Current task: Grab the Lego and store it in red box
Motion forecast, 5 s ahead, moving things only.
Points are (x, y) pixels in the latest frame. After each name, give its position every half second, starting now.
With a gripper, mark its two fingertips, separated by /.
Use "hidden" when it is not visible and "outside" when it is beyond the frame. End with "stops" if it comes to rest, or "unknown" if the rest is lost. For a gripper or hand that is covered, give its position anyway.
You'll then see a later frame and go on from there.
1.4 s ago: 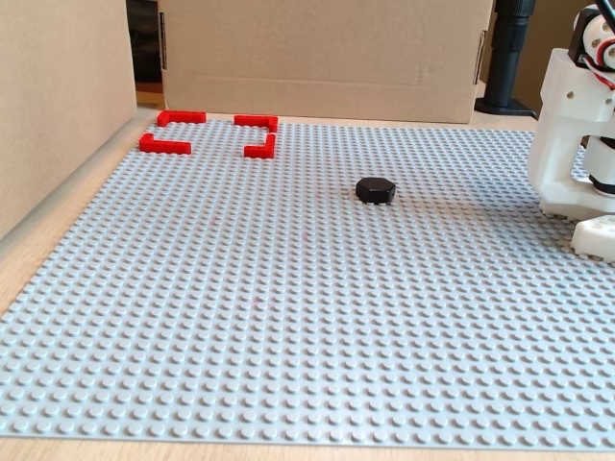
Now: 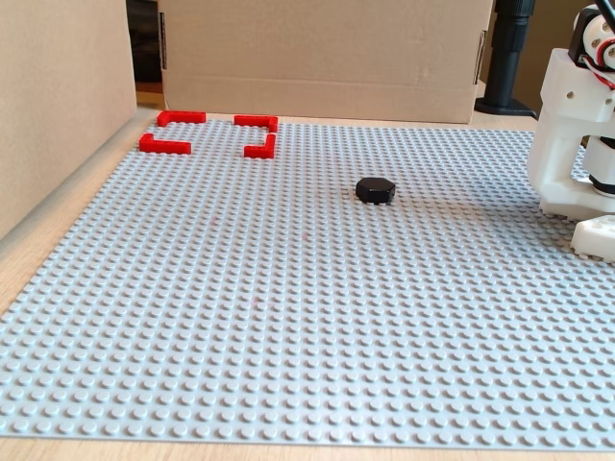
white robot gripper: outside outside outside outside (385, 50)/(391, 38) (389, 112)/(390, 97) (386, 157)/(386, 138) (382, 174)/(383, 153) (381, 181)/(382, 161) (381, 191)/(380, 171) (381, 201)/(379, 181)

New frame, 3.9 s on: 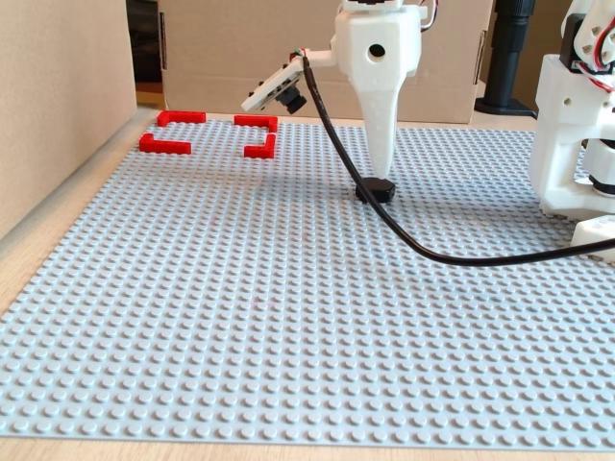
black hexagonal Lego piece: (375, 190) (375, 191) (375, 192) (371, 187) (350, 156) (315, 59) (263, 50) (223, 76) (223, 122) (224, 134) (224, 134)
white robot gripper: (381, 179)/(382, 158) (381, 189)/(381, 169) (381, 199)/(379, 179) (376, 201)/(374, 181) (355, 169)/(355, 152) (318, 73)/(329, 61) (261, 64)/(278, 53) (219, 88)/(239, 79) (216, 108)/(237, 101) outside outside

